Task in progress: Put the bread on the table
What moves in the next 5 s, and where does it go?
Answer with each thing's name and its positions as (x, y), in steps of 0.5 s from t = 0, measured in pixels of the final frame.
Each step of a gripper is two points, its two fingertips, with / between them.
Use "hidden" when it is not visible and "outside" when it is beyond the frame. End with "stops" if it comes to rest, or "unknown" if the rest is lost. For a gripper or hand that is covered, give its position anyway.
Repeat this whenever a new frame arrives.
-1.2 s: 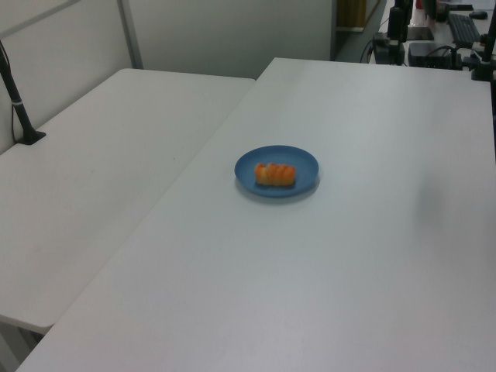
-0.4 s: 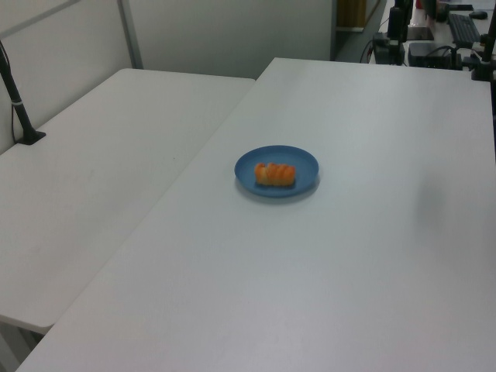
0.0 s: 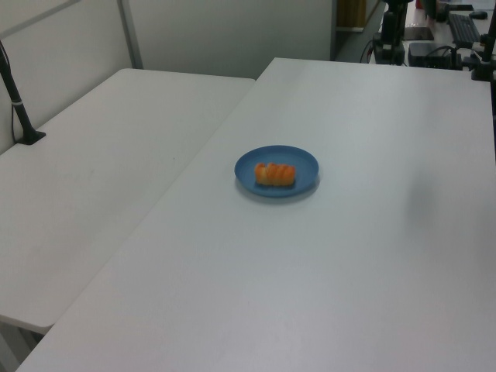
golden bread roll: (275, 174) (275, 174) (275, 174) (275, 174) (275, 174) (275, 174) (275, 174) (275, 174) (273, 171) (278, 149) (288, 123)
gripper: (394, 46)/(387, 59) (372, 60)/(365, 74) (334, 86)/(326, 101) (312, 111)/(304, 127) (296, 131)/(288, 148) (288, 149)/(280, 167) (281, 167)/(274, 185) (279, 169)/(271, 184) (272, 174)/(271, 177) (277, 154)/(275, 157) (290, 122)/(289, 125)

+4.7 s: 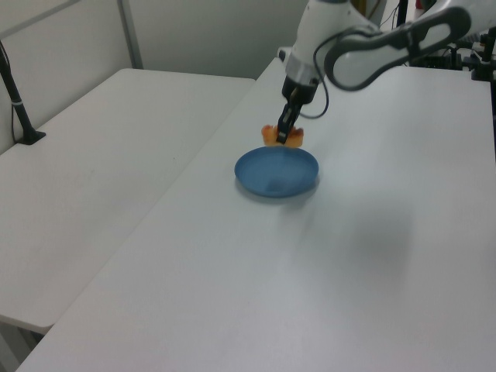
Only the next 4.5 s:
golden bread roll: (282, 136) (291, 116) (312, 94) (323, 82) (311, 97) (304, 113) stops
gripper: (283, 138)/(281, 141) (291, 119)/(289, 121) (312, 90)/(311, 93) (325, 80)/(323, 82) (309, 101)/(308, 103) (303, 113)/(301, 117) (305, 112)/(299, 124) (306, 109)/(298, 124) (303, 83)/(293, 99) (323, 59)/(314, 72)

